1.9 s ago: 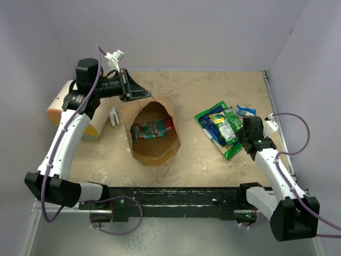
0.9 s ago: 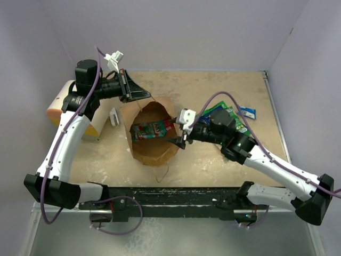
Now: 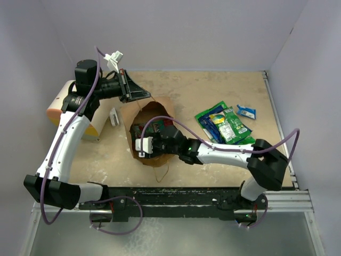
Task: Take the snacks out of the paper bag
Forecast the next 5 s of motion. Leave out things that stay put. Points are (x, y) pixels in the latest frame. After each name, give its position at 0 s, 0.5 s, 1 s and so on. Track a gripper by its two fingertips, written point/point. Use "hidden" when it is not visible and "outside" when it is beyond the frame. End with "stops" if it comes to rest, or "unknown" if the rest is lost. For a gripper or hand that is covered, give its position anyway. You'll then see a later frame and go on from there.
brown paper bag: (150, 131) (149, 130) (148, 129) (146, 127) (151, 131) (155, 133) stops
teal Fox's candy packet: (148, 130) (148, 129) (147, 128) (146, 127) (151, 135) (158, 133) (166, 124) (176, 110) hidden hidden hidden
small red snack packet: (165, 123) (164, 122) (164, 120) (163, 118) hidden (168, 131) stops
robot's right gripper: (144, 148)/(144, 138) (146, 145)/(147, 134) (142, 139)/(144, 128) (139, 132)/(139, 130) (147, 132)/(147, 132) (156, 134)/(156, 134) (165, 127)/(165, 127) (190, 104)/(190, 104) (229, 92)/(229, 92) (240, 108)/(240, 108) (235, 109)/(235, 109)

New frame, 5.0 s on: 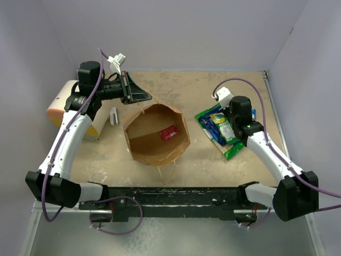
robot's left gripper: (151, 96)/(151, 96) (151, 95)/(151, 95) (152, 94)/(152, 94) (152, 94)/(152, 94) (152, 95)/(152, 95) (153, 98)/(153, 98) (157, 102)/(157, 102) stops
robot's right gripper: (234, 109)/(234, 109) (227, 117)/(227, 117) (220, 122)/(220, 122) (217, 123)/(219, 122) (215, 124)/(223, 119) (212, 120)/(221, 111) (185, 134)/(187, 120) (173, 145)/(172, 132) (156, 149)/(154, 138) (158, 143)/(157, 131) (163, 148)/(162, 135)

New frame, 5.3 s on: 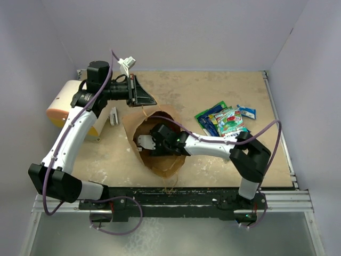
brown paper bag: (156, 139) (156, 136) (157, 131) (155, 128) (152, 126) (150, 124) (151, 124) (155, 127) (162, 130) (160, 129) (148, 128)
small red snack packet: hidden hidden (166, 119) hidden hidden hidden hidden hidden hidden (172, 123) hidden
robot's left gripper: (157, 101)/(157, 101) (158, 102)/(158, 102) (158, 102)/(158, 102) (158, 102)/(158, 102) (157, 102)/(157, 102) (158, 102)/(158, 102) (158, 106)/(158, 106) (156, 110)/(156, 110) (155, 101)/(155, 101) (158, 105)/(158, 105) (162, 109)/(162, 109)
robot's right gripper: (163, 149)/(163, 136) (164, 139)/(164, 126) (167, 129)/(167, 126) (167, 127)/(167, 127) (164, 127)/(165, 126) (156, 136)/(161, 126) (151, 137)/(161, 127) (163, 140)/(169, 133) (168, 141)/(171, 137) (155, 141)/(166, 131) (144, 140)/(155, 129)

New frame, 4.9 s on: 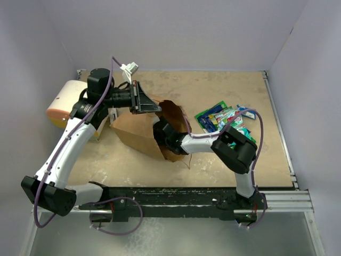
brown paper bag: (151, 129) (146, 126) (150, 123) (164, 124) (157, 125) (151, 123) (150, 123) (151, 124) (152, 125) (152, 124) (149, 123)
small red snack packet: hidden hidden hidden (158, 125) hidden hidden hidden hidden (151, 135) (150, 135) hidden
robot's left gripper: (161, 108)/(161, 108) (161, 112)/(161, 112) (154, 115)/(154, 115) (151, 112)/(151, 112) (155, 112)/(155, 112) (158, 110)/(158, 110) (158, 112)/(158, 112) (155, 112)/(155, 112) (153, 109)/(153, 109) stops
robot's right gripper: (149, 141)/(161, 129) (141, 134)/(143, 132) (155, 131)/(155, 131) (168, 139)/(168, 139) (155, 141)/(162, 131) (134, 135)/(145, 122) (131, 133)/(142, 122) (140, 133)/(145, 128) (148, 132)/(149, 131) (146, 137)/(153, 127) (141, 136)/(149, 126)

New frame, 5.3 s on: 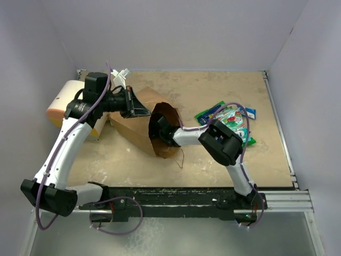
brown paper bag: (148, 123) (157, 124) (163, 126) (160, 129) (155, 131) (149, 127) (148, 125) (148, 126) (147, 129) stops
small red snack packet: hidden hidden (159, 136) (154, 134) (148, 131) (144, 128) (141, 126) (140, 128) (140, 131) hidden hidden
robot's left gripper: (151, 113)/(151, 113) (147, 113)/(147, 113) (147, 111)/(147, 111) (149, 109)/(149, 109) (153, 111)/(153, 111) (155, 103)/(155, 103) (156, 100)/(156, 100) (156, 101)/(156, 101) (158, 103)/(158, 103) (157, 105)/(157, 105) (154, 110)/(154, 110)
robot's right gripper: (145, 131)/(146, 130) (155, 131)/(155, 131) (164, 136)/(164, 136) (164, 138)/(164, 138) (164, 135)/(164, 135) (160, 142)/(160, 142) (148, 140)/(149, 137) (140, 141)/(146, 134) (132, 137)/(142, 125) (133, 140)/(144, 129) (140, 134)/(141, 132)

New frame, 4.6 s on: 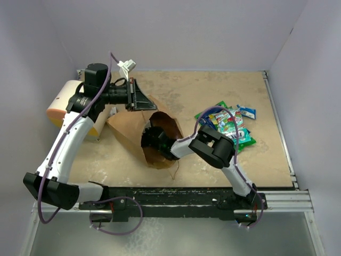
brown paper bag: (146, 132) (150, 130) (154, 130) (164, 127) (150, 129) (164, 127) (178, 126) (178, 126) (174, 125) (169, 125) (168, 125)
small red snack packet: hidden hidden (149, 135) (155, 134) (170, 138) (196, 114) (222, 90) (230, 104) hidden (229, 130) (230, 132)
robot's left gripper: (157, 106)/(157, 106) (154, 110)/(154, 110) (151, 110)/(151, 110) (151, 110)/(151, 110) (154, 103)/(154, 103) (161, 94)/(161, 94) (167, 80)/(167, 80) (154, 104)/(154, 104) (143, 105)/(143, 105) (135, 106)/(141, 104) (129, 101)/(139, 98)
robot's right gripper: (134, 139)/(143, 131) (141, 134)/(143, 133) (151, 137)/(153, 135) (158, 134)/(160, 132) (172, 142)/(173, 140) (200, 108)/(203, 106) (227, 89)/(230, 89) (236, 112)/(239, 111) (231, 117)/(233, 117) (225, 119)/(232, 117) (221, 122)/(234, 119)

